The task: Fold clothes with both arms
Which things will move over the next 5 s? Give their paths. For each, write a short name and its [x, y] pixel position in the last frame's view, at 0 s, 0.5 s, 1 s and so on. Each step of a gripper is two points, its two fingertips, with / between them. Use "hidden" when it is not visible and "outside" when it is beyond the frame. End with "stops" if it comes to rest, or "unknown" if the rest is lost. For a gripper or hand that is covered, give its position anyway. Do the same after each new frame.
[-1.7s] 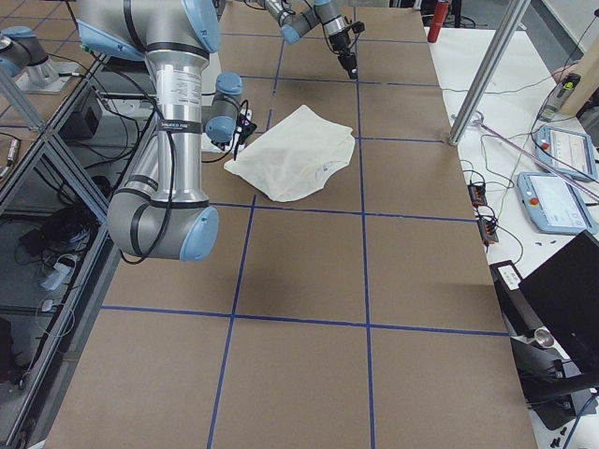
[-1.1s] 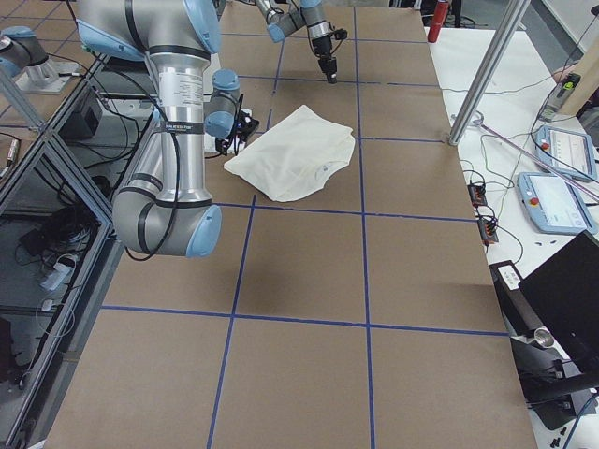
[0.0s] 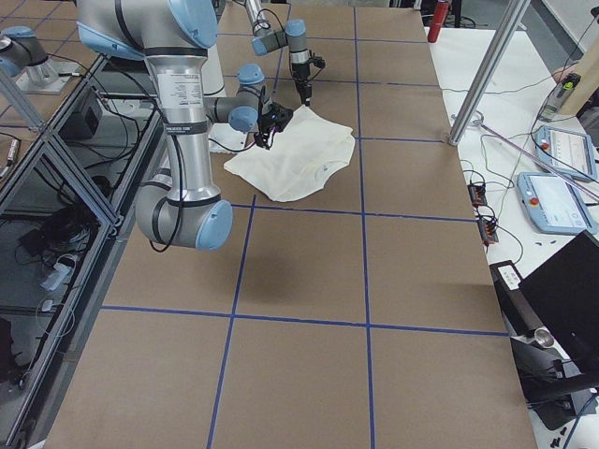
cream shirt: [295, 154] [295, 154] [295, 154] [310, 148] [331, 140] stops
robot's left gripper: [305, 104]/[308, 107] [303, 107]/[306, 109] [305, 107]/[305, 107] [336, 98]/[337, 99] [381, 104]/[381, 104] [390, 109]/[392, 110] [379, 99]/[382, 100] [375, 96]/[378, 97] stops
robot's right gripper: [281, 132]/[268, 149] [283, 128]/[271, 145] [284, 127]/[272, 144] [286, 126]/[274, 143] [290, 121]/[278, 139] [292, 118]/[281, 136] [295, 123]/[282, 139] [293, 138]/[281, 151] [289, 145]/[277, 157] [285, 146]/[273, 157] [284, 148]/[273, 157]

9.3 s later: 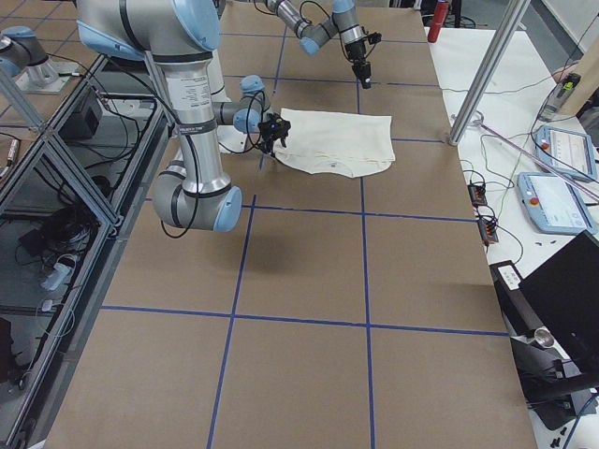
robot's left gripper: [366, 89]/[369, 89] [365, 88]/[368, 88] [364, 86]/[366, 86] [361, 84]/[364, 84] [354, 88]/[357, 88] [316, 99]/[321, 99] [293, 106]/[298, 107] [284, 110]/[288, 112] [280, 112]/[283, 114] [280, 114]/[280, 114] [279, 106]/[279, 106]
robot's right gripper: [284, 148]/[274, 157] [283, 149]/[273, 158] [282, 150]/[273, 158] [276, 153]/[276, 153] [277, 148]/[277, 148] [277, 146]/[277, 146] stops

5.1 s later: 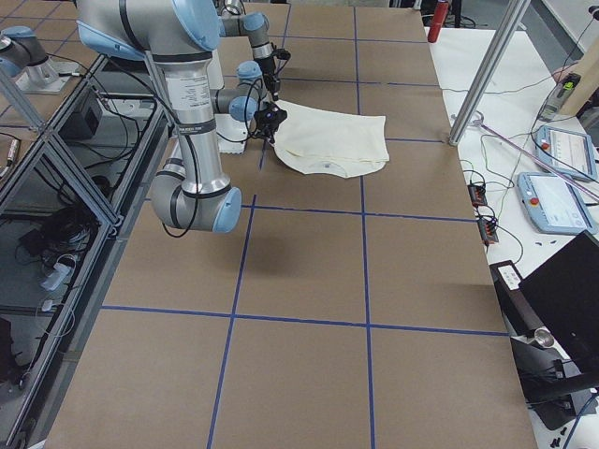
cream shirt: [329, 139] [328, 139] [327, 138] [328, 138] [332, 138] [335, 139] [339, 140] [341, 140] stops
robot's left gripper: [276, 103]/[277, 103] [261, 97]/[261, 97] [276, 84]/[276, 84] [302, 82]/[302, 82] [327, 84]/[327, 84] [343, 91]/[344, 91] [347, 96]/[348, 96] [356, 101]/[356, 102] [362, 99]/[364, 100] [355, 95]/[355, 95] [349, 97]/[349, 97]
robot's right gripper: [273, 143]/[272, 143] [262, 137]/[262, 137] [281, 127]/[281, 127] [312, 119]/[312, 120] [335, 119]/[335, 119] [349, 125]/[349, 126] [353, 130]/[353, 130] [359, 136]/[359, 136] [364, 143]/[363, 143] [366, 145]/[365, 146] [367, 148]/[367, 148]

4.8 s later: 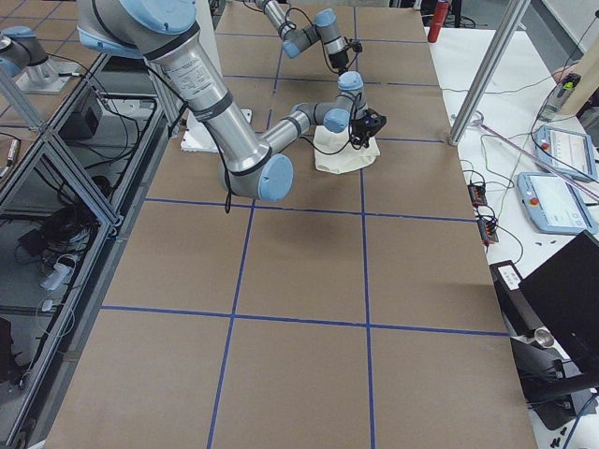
robot's left gripper: [351, 95]/[351, 95] [346, 105]/[346, 105] [341, 112]/[341, 112] [331, 117]/[331, 117] [320, 116]/[320, 116] [315, 111]/[315, 111] [312, 102]/[312, 102] [318, 109]/[318, 109] [324, 113]/[324, 113] stops

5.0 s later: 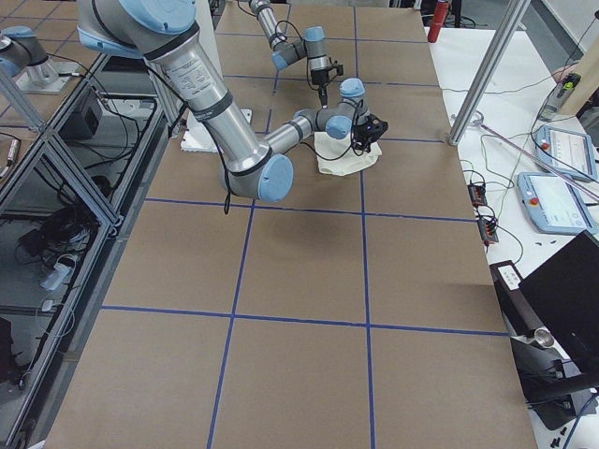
robot's left gripper: [326, 114]/[326, 115] [326, 114]/[326, 114] [330, 104]/[330, 104] [338, 83]/[338, 83] [347, 46]/[347, 47] [356, 1]/[355, 3] outside outside stops
robot's right gripper: [368, 152]/[368, 152] [369, 152]/[368, 153] [377, 149]/[367, 161] [383, 168]/[372, 187] [377, 208]/[371, 233] [366, 242]/[364, 272] [345, 241]/[344, 271] [325, 250]/[325, 278] [319, 248]/[321, 277] [320, 252]/[322, 281] [323, 252]/[325, 280]

